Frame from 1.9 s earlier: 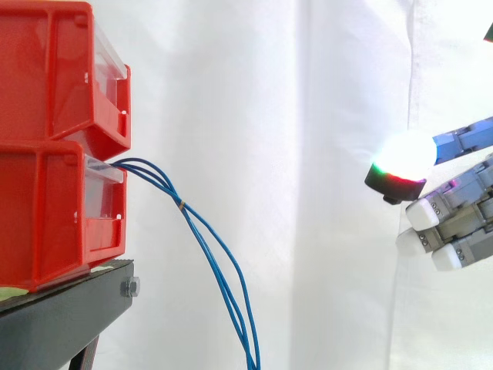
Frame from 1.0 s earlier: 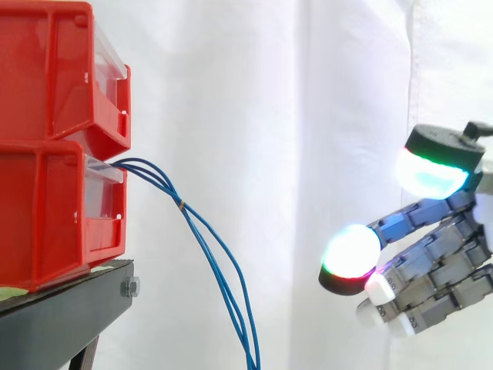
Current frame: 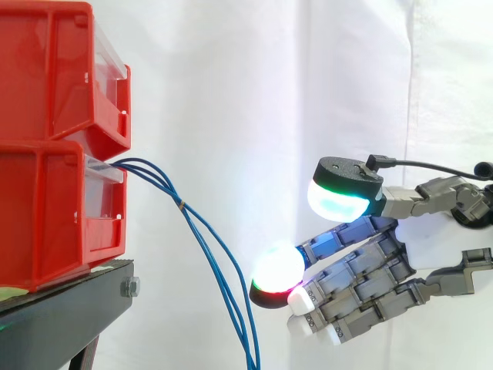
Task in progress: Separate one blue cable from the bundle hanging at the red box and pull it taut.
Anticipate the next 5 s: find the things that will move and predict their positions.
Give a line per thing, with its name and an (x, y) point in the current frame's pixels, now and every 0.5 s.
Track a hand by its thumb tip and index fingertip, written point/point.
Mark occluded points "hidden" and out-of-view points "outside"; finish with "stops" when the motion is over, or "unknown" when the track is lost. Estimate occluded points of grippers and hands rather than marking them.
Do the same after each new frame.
blue cable: (210, 251) (210, 251) (210, 251) (210, 251) (211, 247) (217, 240) (233, 230) (249, 217) (270, 200) (275, 188) (269, 180)
blue cable: (220, 241) (220, 241) (220, 241) (220, 241) (222, 237) (230, 230) (242, 219) (258, 206) (275, 190) (275, 182) (265, 179)
blue cable with yellow tape: (206, 253) (206, 253) (206, 253) (206, 252) (208, 249) (215, 244) (228, 235) (243, 223) (264, 206) (272, 192) (271, 181)
five-fingered robot hand: (320, 208)/(266, 259) (305, 206)/(245, 258) (295, 210)/(228, 266) (283, 208)/(205, 273) (262, 200)/(183, 267) (256, 173)/(186, 239) (260, 158)/(197, 224) (265, 156)/(210, 204) (268, 153)/(226, 184) (258, 147)/(228, 169) (240, 142)/(219, 155)

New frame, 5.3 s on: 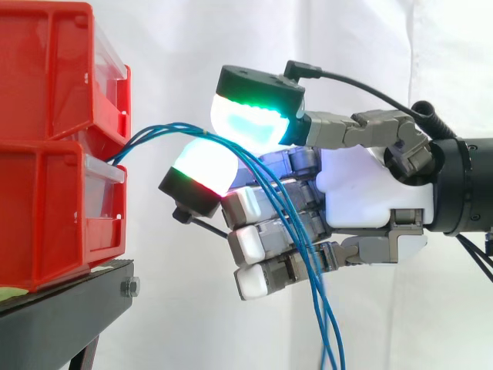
blue cable: (266, 176) (269, 168) (266, 171) (253, 170) (266, 169) (266, 169) (267, 170) (272, 169) (261, 167) (283, 170) (270, 167)
blue cable: (260, 177) (266, 169) (264, 172) (250, 171) (263, 170) (264, 170) (266, 171) (270, 169) (260, 168) (280, 170) (267, 168)
blue cable with yellow tape: (270, 174) (274, 163) (283, 164) (264, 169) (149, 264) (143, 264) (137, 264) stops
five-fingered robot hand: (230, 140)/(213, 146) (230, 117)/(210, 126) (237, 122)/(213, 134) (245, 140)/(213, 134) (238, 105)/(214, 132) (238, 117)/(221, 133) (237, 129)/(228, 135) (241, 126)/(226, 131) (245, 133)/(220, 126) (234, 102)/(224, 124) (235, 102)/(223, 128)

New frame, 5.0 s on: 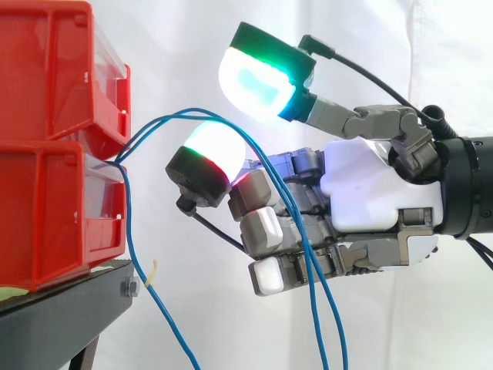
blue cable: (270, 167) (310, 163) (286, 163) (275, 166) (264, 166) (264, 166) (274, 165) (270, 163) (278, 162) (281, 162) (288, 159)
blue cable: (267, 168) (304, 163) (282, 164) (272, 168) (260, 169) (258, 169) (269, 168) (267, 166) (273, 165) (276, 166) (285, 163)
five-fingered robot hand: (235, 102)/(223, 128) (236, 102)/(224, 129) (236, 99)/(221, 126) (242, 109)/(219, 124) (243, 131)/(215, 126) (242, 123)/(217, 128) (244, 104)/(224, 127) (243, 123)/(233, 128) (234, 115)/(224, 123) (235, 108)/(226, 125) (243, 106)/(234, 121)

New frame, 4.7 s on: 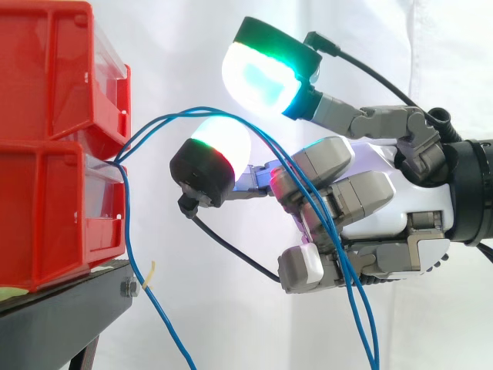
blue cable: (289, 160) (287, 159) (279, 151) (285, 142) (284, 154) (293, 162) (296, 163) (305, 156) (312, 153) (313, 153) (305, 152)
blue cable: (285, 164) (285, 162) (274, 155) (277, 145) (276, 154) (277, 163) (282, 165) (290, 163) (269, 182) (226, 215) (219, 222)
five-fingered robot hand: (239, 99)/(230, 123) (245, 110)/(236, 119) (248, 106)/(241, 113) (244, 92)/(235, 104) (249, 108)/(242, 115) (255, 111)/(245, 124) (258, 115)/(251, 128) (259, 109)/(257, 124) (259, 113)/(261, 125) stops

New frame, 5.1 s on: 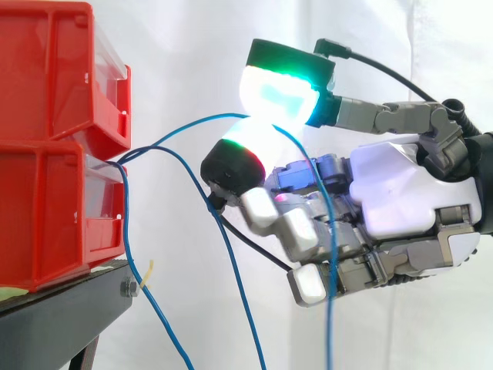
blue cable: (303, 152) (312, 157) (309, 170) (303, 185) (299, 197) stops
five-fingered robot hand: (258, 117)/(258, 125) (259, 120)/(260, 129) (266, 141)/(266, 149) (273, 165)/(273, 174) (279, 185)/(278, 194) stops

